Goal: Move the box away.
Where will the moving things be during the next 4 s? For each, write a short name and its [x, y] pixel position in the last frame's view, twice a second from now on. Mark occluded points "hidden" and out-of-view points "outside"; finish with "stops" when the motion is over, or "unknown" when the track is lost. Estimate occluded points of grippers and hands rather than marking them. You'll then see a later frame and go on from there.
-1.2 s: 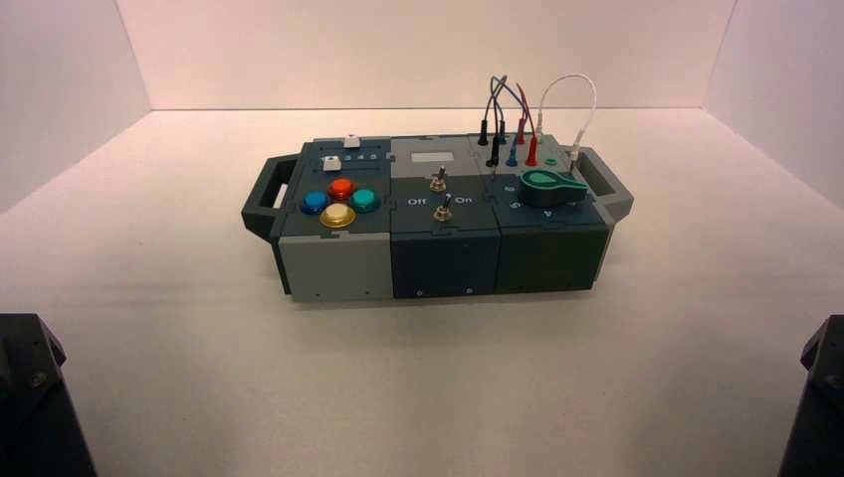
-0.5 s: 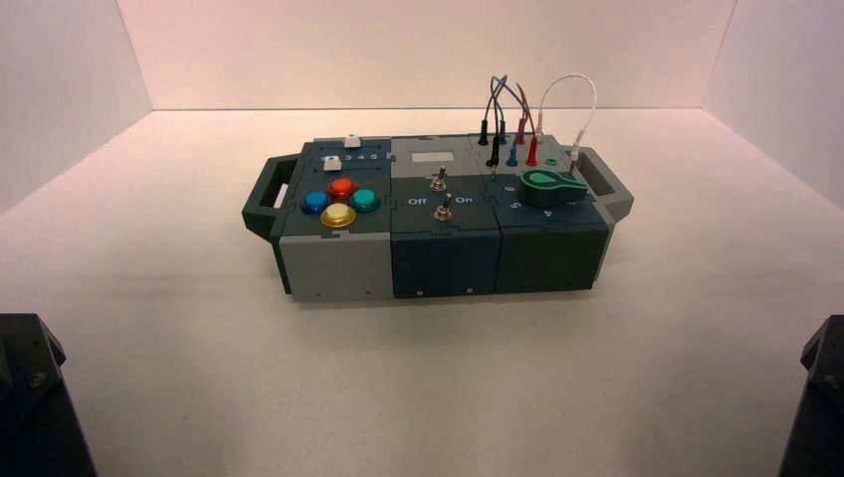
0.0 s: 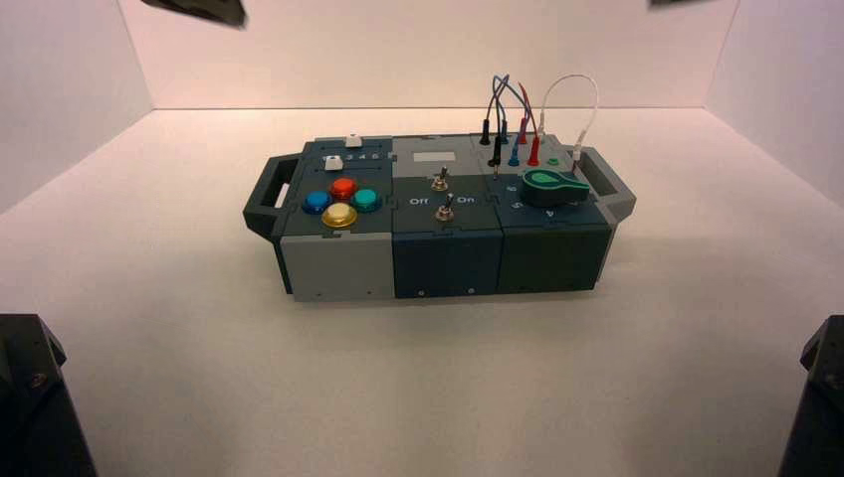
control box with buttons and wires: [439, 215] [439, 215] [439, 215] [439, 215] [439, 215] [435, 199] [432, 183] [428, 168] [428, 158]
robot's left gripper: [209, 7] [292, 97] [317, 166] [315, 232] [332, 253] [355, 255] [337, 230] [346, 214] [334, 188]
robot's right gripper: outside [626, 89] [609, 185] [581, 227] [565, 252] [547, 250] [522, 219] [516, 204] [511, 186]

